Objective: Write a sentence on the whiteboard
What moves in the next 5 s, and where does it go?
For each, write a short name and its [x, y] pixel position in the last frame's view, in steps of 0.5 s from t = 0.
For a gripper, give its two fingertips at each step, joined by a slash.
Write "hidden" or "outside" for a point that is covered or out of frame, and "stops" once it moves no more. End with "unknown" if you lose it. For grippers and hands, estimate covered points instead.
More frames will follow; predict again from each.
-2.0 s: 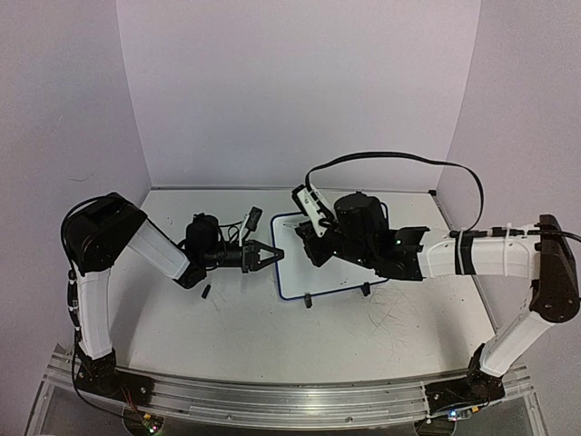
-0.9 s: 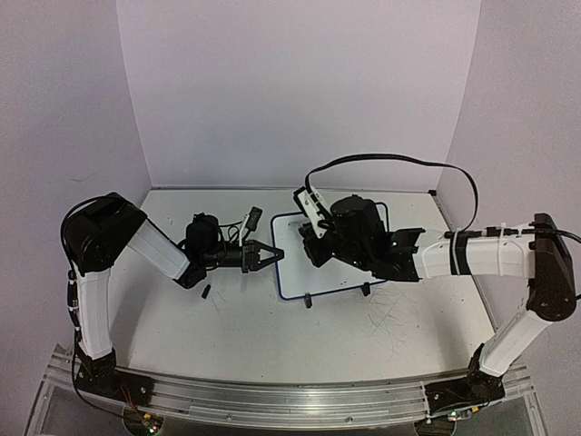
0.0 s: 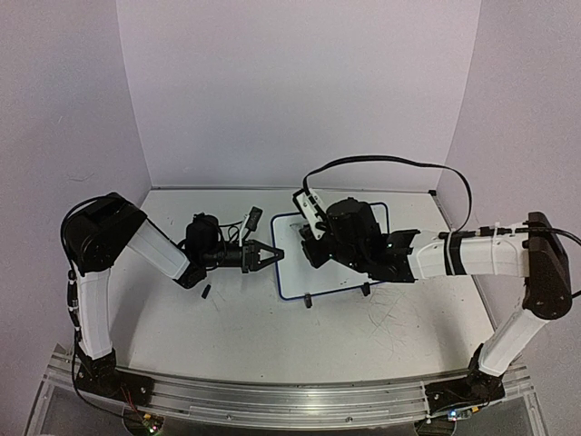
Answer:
white marker pen: [302, 231] [299, 230] [295, 231] [293, 232] [293, 233] [293, 234] [296, 237] [300, 237] [302, 238] stops

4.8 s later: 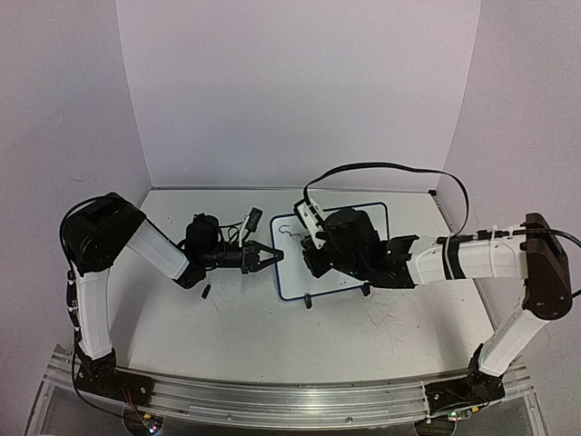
white marker pen: [304, 242] [303, 244] [301, 245] [296, 245] [305, 230] [308, 229] [308, 231] [307, 230] [307, 230] [307, 237] [310, 238]
robot's right gripper: [304, 243]/[307, 241] [303, 245]/[306, 243] [300, 247]/[303, 245] [294, 246]/[297, 244] [306, 232]/[309, 230] [308, 231]/[311, 229] [308, 234]/[311, 232] [307, 229]/[310, 228] [307, 230]/[310, 228] [307, 239]/[310, 237] [310, 245]/[313, 243]

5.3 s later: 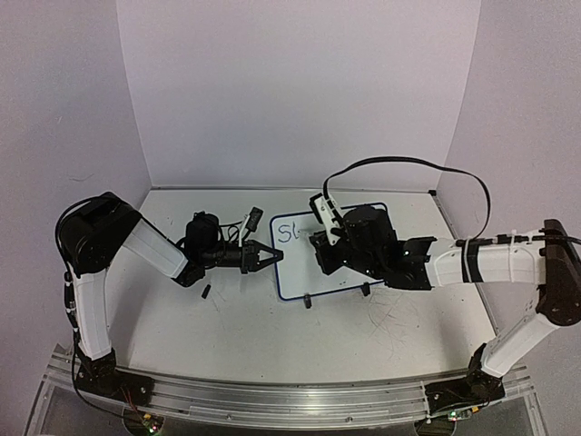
robot's right gripper: [312, 240]/[315, 238] [305, 237]/[308, 235] [304, 236]/[307, 235] [309, 233]/[312, 232] [320, 226]/[323, 224] [315, 236]/[318, 235] [316, 240]/[319, 238] [319, 237]/[322, 236] stops

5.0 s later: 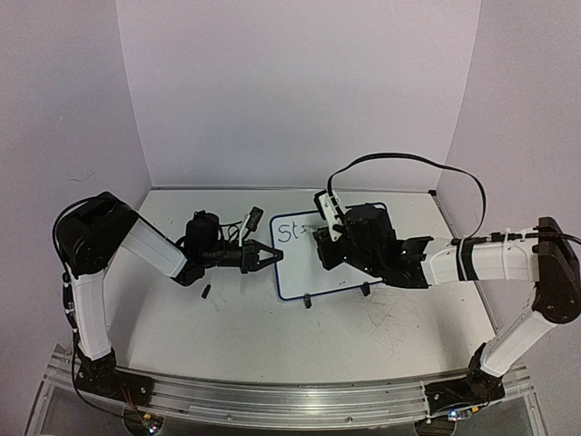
white marker pen: [317, 233] [316, 237] [315, 240] [315, 243] [318, 241] [326, 233] [331, 227] [326, 231] [325, 227] [325, 229] [325, 236]
robot's right gripper: [316, 234]/[319, 233] [315, 237]/[318, 236] [315, 242]/[318, 240] [316, 243]/[319, 242] [318, 244]/[321, 243] [321, 244]/[324, 242] [331, 226]/[334, 224] [326, 232]/[329, 231] [324, 229]/[327, 228] [325, 230]/[328, 229] [324, 236]/[327, 234]

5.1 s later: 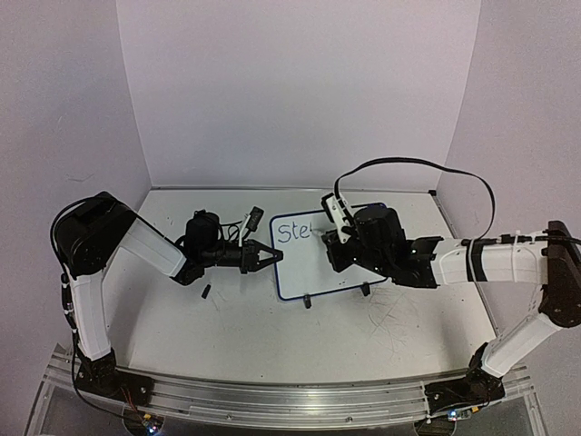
white marker pen: [325, 237] [326, 251] [327, 236] [326, 230] [325, 231] [327, 230] [330, 232] [330, 237] [328, 239] [346, 219] [358, 217]
robot's right gripper: [325, 238]/[328, 236] [325, 252]/[328, 250] [326, 239]/[329, 237] [325, 232]/[327, 231] [325, 232]/[328, 231] [327, 230]/[330, 229] [332, 235]/[335, 234] [330, 237]/[333, 236] [324, 243]/[327, 241] [357, 207]/[360, 206] [358, 221]/[361, 220]

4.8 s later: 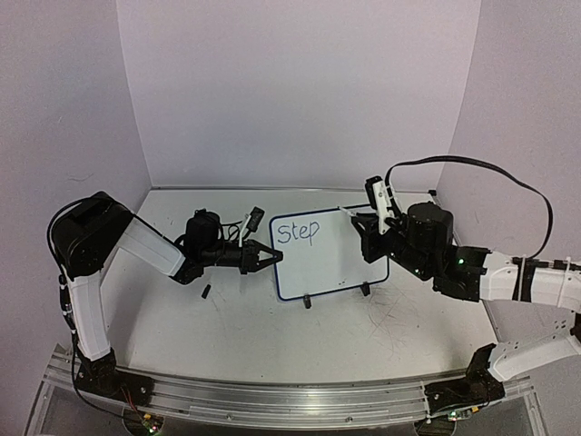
white marker pen: [355, 217] [362, 219] [353, 230] [349, 227] [341, 227] [340, 226] [344, 222] [342, 230] stops
robot's right gripper: [355, 219]/[358, 218] [360, 220]/[363, 219] [354, 231]/[357, 229] [348, 229]/[351, 228] [339, 228]/[342, 227] [340, 228]/[343, 226] [343, 225]/[346, 224] [341, 232]/[344, 231] stops

